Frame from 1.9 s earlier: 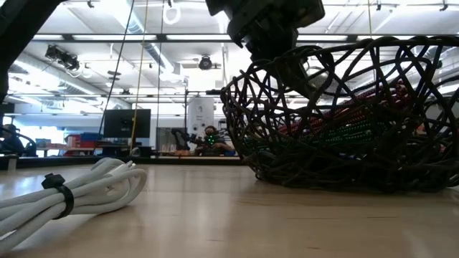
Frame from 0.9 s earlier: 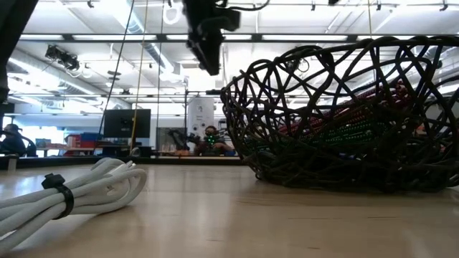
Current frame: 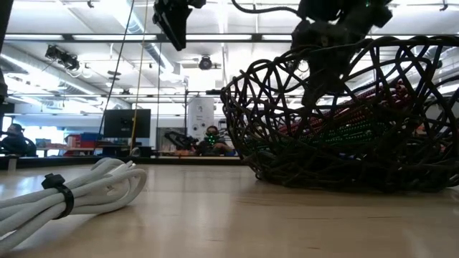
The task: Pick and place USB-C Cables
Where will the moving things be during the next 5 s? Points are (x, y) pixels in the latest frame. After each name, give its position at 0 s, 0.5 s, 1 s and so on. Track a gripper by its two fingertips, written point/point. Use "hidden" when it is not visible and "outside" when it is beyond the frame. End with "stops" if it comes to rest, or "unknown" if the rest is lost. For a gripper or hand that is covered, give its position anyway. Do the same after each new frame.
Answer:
dark woven basket: (350, 115) (350, 115) (317, 122) (293, 127) stops
red braided cable bundle: (344, 111) (344, 111) (318, 118) (296, 123) stops
green braided cable bundle: (332, 137) (332, 137) (308, 139) (287, 141) (283, 142) stops
robot's left gripper: (180, 51)/(184, 49) (180, 51)/(184, 49) (182, 51)/(186, 48) (181, 51)/(185, 49) (178, 51)/(184, 49) (159, 39)/(170, 35) (141, 19)/(160, 12) (107, 49)/(127, 48) (122, 93)/(145, 97) (153, 96)/(174, 93) (91, 65)/(109, 50)
robot's right gripper: (303, 105)/(303, 105) (290, 131)/(290, 131) (240, 129)/(240, 129) (223, 110)/(223, 110) (280, 31)/(280, 31) outside outside outside outside outside outside

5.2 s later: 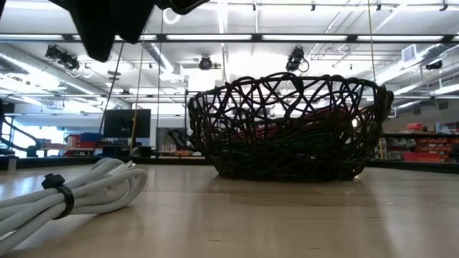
white cable bundle with black tie: (63, 201) (63, 201) (65, 201) (89, 173) (144, 101) (196, 44) (235, 49) (252, 50) (270, 62) (274, 100) (276, 127)
robot's left gripper: (94, 59)/(121, 41) (51, 143)/(104, 137) (59, 189)/(121, 195) (63, 241)/(117, 249) (101, 220)/(109, 221) (220, 39)/(224, 36) (240, 50)/(243, 49) (260, 50)/(261, 49) (273, 64)/(273, 62) (282, 117)/(283, 116) (285, 118)/(291, 112)

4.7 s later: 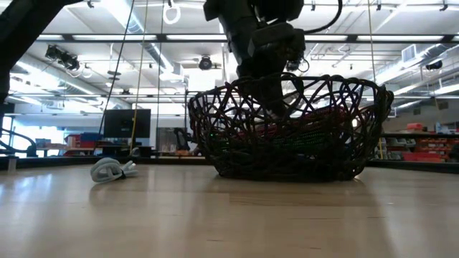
white cable bundle with black tie: (276, 115) (276, 130) stops
robot's left gripper: (282, 118)/(283, 117) (286, 106)/(298, 96) (273, 35)/(285, 21) outside outside outside outside outside outside outside outside

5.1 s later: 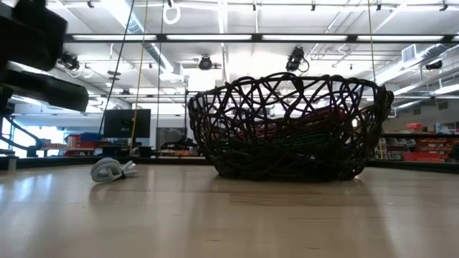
dark teal cable bundle: hidden hidden (239, 8) (262, 23) (271, 48) (276, 73) (276, 103) (276, 125) stops
robot's left gripper: outside (6, 187)/outside outside (265, 23)/(267, 23) (271, 50)/(272, 48) (281, 82)/(282, 80) (279, 94)/(282, 90) (257, 103)/(272, 93) (232, 84)/(248, 79) (189, 53)/(212, 48) (183, 43)/(211, 38)

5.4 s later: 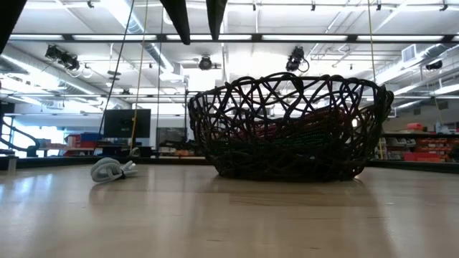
dark woven basket: (290, 127) (290, 127) (290, 127) (300, 122) (317, 119) (323, 118) (323, 118) (323, 118) (324, 119) (328, 123) (328, 123)
red braided cable bundle: (293, 124) (293, 124) (293, 124) (281, 124) (279, 120) (283, 118) (283, 118) (283, 118) (284, 119) (292, 123) (293, 123)
green braided cable bundle: (283, 142) (283, 142) (283, 142) (272, 143) (268, 142) (271, 141) (271, 141) (271, 141) (273, 141) (285, 142) (287, 143)
robot's left gripper: (186, 46)/(213, 42) (165, 51)/(195, 48) (109, 89)/(138, 96) (95, 129)/(114, 139) (108, 101)/(130, 107) (142, 65)/(162, 65) (149, 60)/(167, 60) stops
robot's right gripper: outside outside outside outside outside outside (322, 66)/(322, 66) (320, 121)/(320, 121) (315, 124)/(315, 124) (314, 124)/(314, 124) (293, 42)/(293, 42)

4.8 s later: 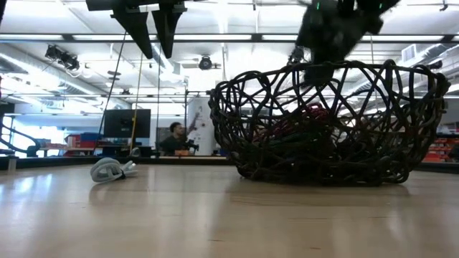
robot's left gripper: (151, 60)/(169, 60) (150, 61)/(167, 60) (127, 60)/(147, 59) (120, 75)/(147, 75) (89, 94)/(120, 98) (118, 100)/(137, 103) (115, 105)/(137, 110) (106, 130)/(131, 139) (100, 145)/(127, 155) (95, 164)/(122, 176) (102, 167)/(119, 174)
robot's right gripper: (303, 95)/(303, 95) outside outside outside outside outside outside outside outside outside outside

